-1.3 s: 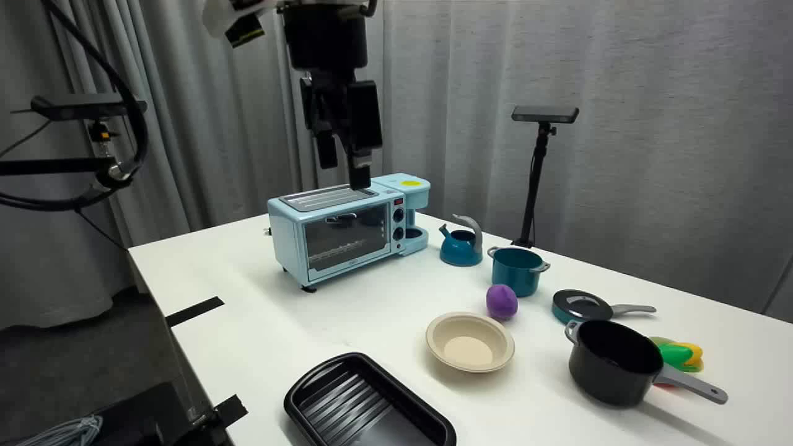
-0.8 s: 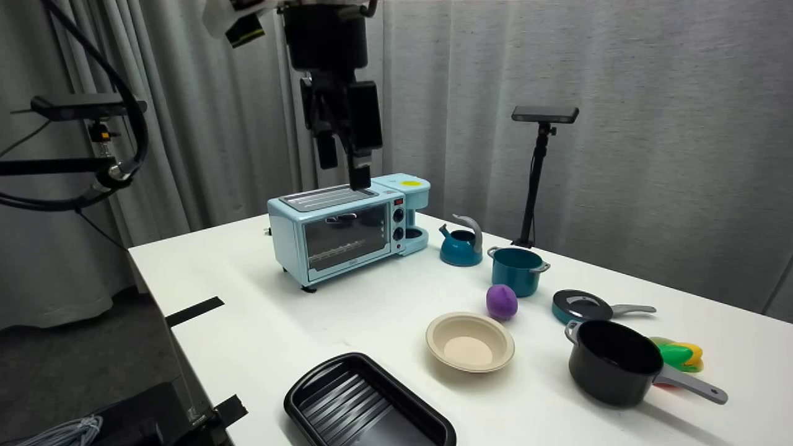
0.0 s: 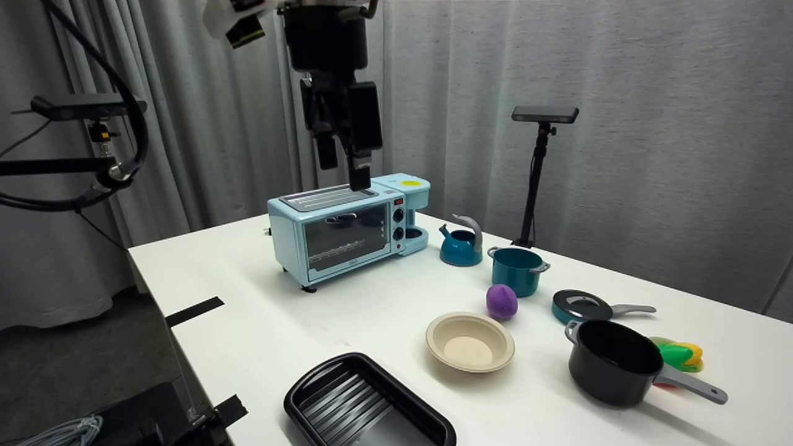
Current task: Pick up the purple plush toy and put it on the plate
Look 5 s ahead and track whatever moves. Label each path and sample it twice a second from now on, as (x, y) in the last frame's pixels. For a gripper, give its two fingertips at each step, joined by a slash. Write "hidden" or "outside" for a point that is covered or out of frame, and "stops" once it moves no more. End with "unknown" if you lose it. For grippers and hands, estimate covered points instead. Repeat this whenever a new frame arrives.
purple plush toy: (501, 302) (501, 302) (501, 302) (501, 302) (501, 302) (501, 302) (504, 292) (507, 282) (511, 266) (514, 242) (506, 253)
gripper: (361, 188)/(332, 170) (368, 213)/(338, 194) (410, 231)/(381, 214) (442, 254)/(417, 236) (476, 278)/(453, 259) (501, 296)/(480, 276) (500, 299)/(481, 281) (501, 300)/(493, 292) (508, 257)/(504, 254) (515, 221)/(510, 218) (497, 256)/(492, 253)

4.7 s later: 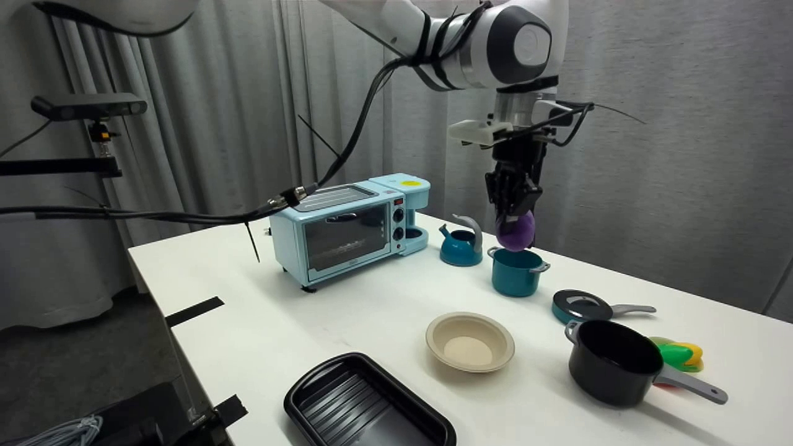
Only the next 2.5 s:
purple plush toy: (515, 230) (493, 273) (455, 312) (432, 326) (454, 328) (454, 326)
beige plate: (470, 343) (469, 343) (468, 341) (446, 324) (449, 326) (452, 328)
gripper: (508, 234)/(503, 231) (491, 276)/(487, 272) (449, 316)/(445, 312) (418, 329)/(414, 325) (446, 332)/(434, 321) (480, 278)/(455, 256)

